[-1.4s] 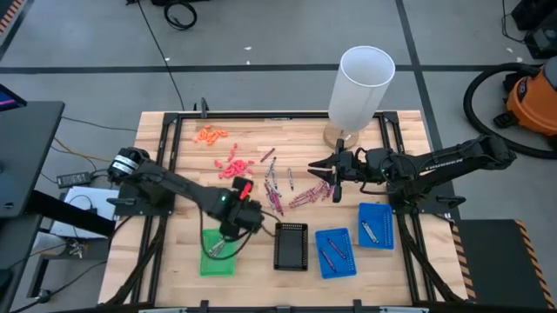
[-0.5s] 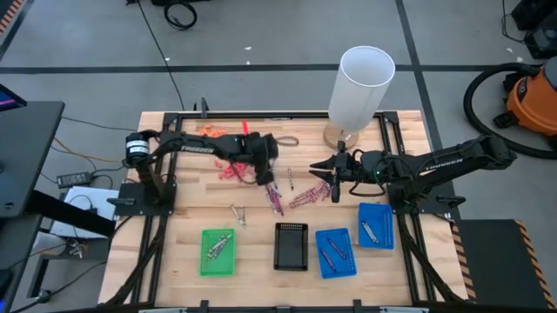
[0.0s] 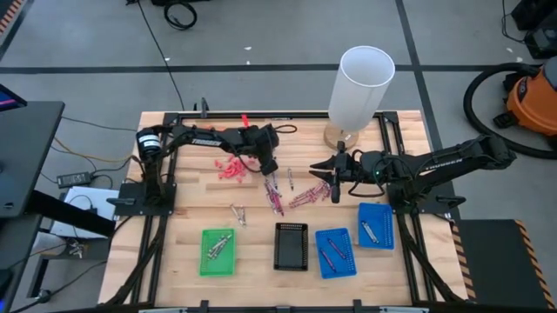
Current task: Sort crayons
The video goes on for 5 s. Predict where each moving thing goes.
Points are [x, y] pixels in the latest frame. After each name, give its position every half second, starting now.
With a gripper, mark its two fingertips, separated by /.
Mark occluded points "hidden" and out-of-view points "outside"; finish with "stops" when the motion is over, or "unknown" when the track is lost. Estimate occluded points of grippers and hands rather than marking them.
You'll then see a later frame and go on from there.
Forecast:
dark pink crayon: hidden hidden hidden [268, 155] [274, 157] [289, 162] [305, 170] [313, 170] stops
robot's left gripper: [268, 149]/[270, 154] [266, 153]/[268, 158] [264, 156]/[264, 156] [266, 157]/[266, 157] [269, 153]/[269, 153] [282, 168]/[282, 168] [304, 171]/[304, 172] [310, 170]/[310, 171] stops

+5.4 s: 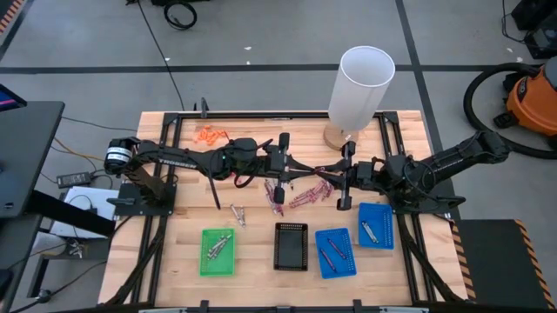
dark pink crayon: [317, 169] [314, 180] [315, 194] [324, 222] [328, 247] [327, 253] stops
robot's left gripper: [313, 171]/[313, 172] [311, 169]/[310, 180] [291, 178]/[291, 189] [282, 180]/[282, 191] [283, 180]/[282, 191] [289, 185]/[288, 196] [288, 191]/[285, 202] [285, 193]/[284, 204] [278, 187]/[277, 198] [267, 185]/[267, 196] [267, 184]/[268, 195]
robot's right gripper: [315, 169]/[315, 167] [315, 170]/[315, 168] [311, 193]/[311, 191] [323, 222]/[323, 221] [328, 250]/[329, 249] [330, 253]/[332, 251] [328, 241]/[329, 238] [321, 201]/[323, 197] [309, 186]/[312, 181] [303, 178]/[306, 172] [296, 178]/[298, 172]

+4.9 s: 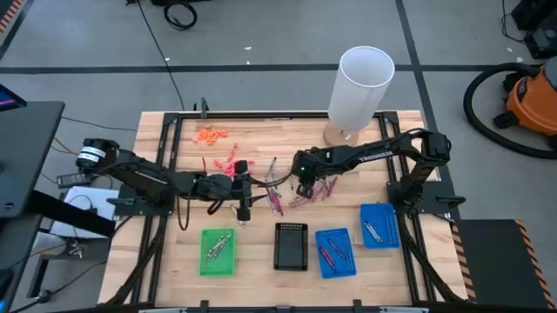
robot's right gripper: [300, 179]/[302, 173] [288, 176]/[292, 171] [288, 177]/[292, 172] [290, 177]/[291, 177] [289, 177]/[289, 176] [281, 186]/[282, 185] [282, 222]/[282, 220] [296, 235]/[295, 233] [332, 219]/[333, 217] [369, 220]/[370, 219] [375, 219]/[378, 217]

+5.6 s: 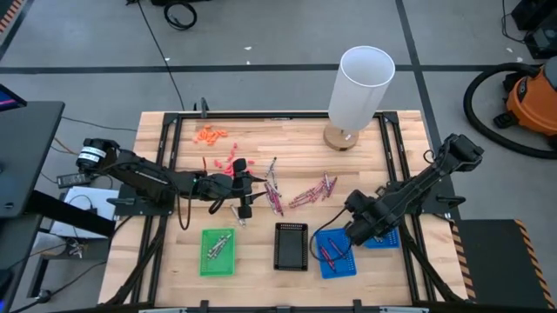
magenta crayon: [332, 186] [332, 186] hidden hidden hidden hidden [366, 198] stops
robot's left gripper: [266, 181]/[267, 192] [266, 181]/[267, 192] [266, 181]/[267, 192] [266, 181]/[267, 192] [266, 181]/[267, 192] [266, 181]/[267, 192] [266, 181]/[267, 192] [266, 180]/[267, 191] [266, 179]/[268, 190] [268, 186]/[268, 197] [267, 194]/[265, 204]
robot's right gripper: [359, 213]/[364, 208] [331, 203]/[333, 198] [326, 185]/[329, 180] [324, 181]/[329, 176] [325, 176]/[329, 172] [325, 174]/[328, 172] [322, 175]/[322, 175] [346, 185]/[346, 184] [355, 194]/[361, 192] [362, 195]/[370, 194] [365, 197]/[372, 197]

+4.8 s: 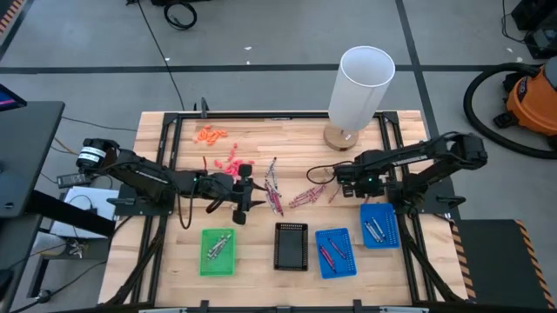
magenta crayon: [366, 198] [366, 198] [366, 197] [362, 197] [359, 197] [356, 198] [348, 197] [339, 214] [331, 232] [336, 243] [340, 252]
robot's right gripper: [365, 198]/[373, 197] [363, 196]/[371, 196] [365, 199]/[373, 199] [354, 192]/[360, 192] [353, 191]/[358, 190] [353, 192]/[355, 191] [346, 191]/[347, 190] [314, 199]/[315, 198] [321, 237]/[322, 237] [328, 256]/[330, 255] [328, 250]/[333, 249]

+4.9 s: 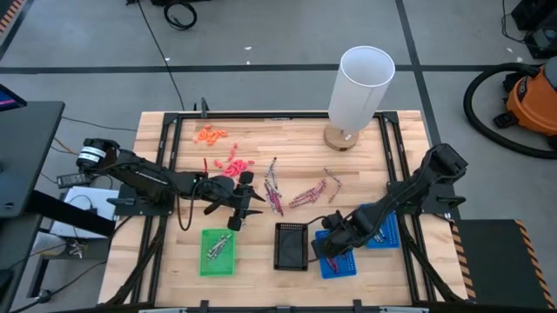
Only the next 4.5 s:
light pink crayon: [334, 194] hidden hidden hidden hidden hidden hidden [296, 220] [289, 232] [287, 240]
robot's right gripper: [328, 252]/[333, 251] [331, 217]/[336, 216] [331, 196]/[339, 195] [332, 194]/[340, 193] [333, 196]/[338, 195] [334, 199]/[336, 199] [319, 203]/[320, 202] [297, 223]/[298, 222] [291, 235]/[292, 234] [289, 246]/[290, 245]

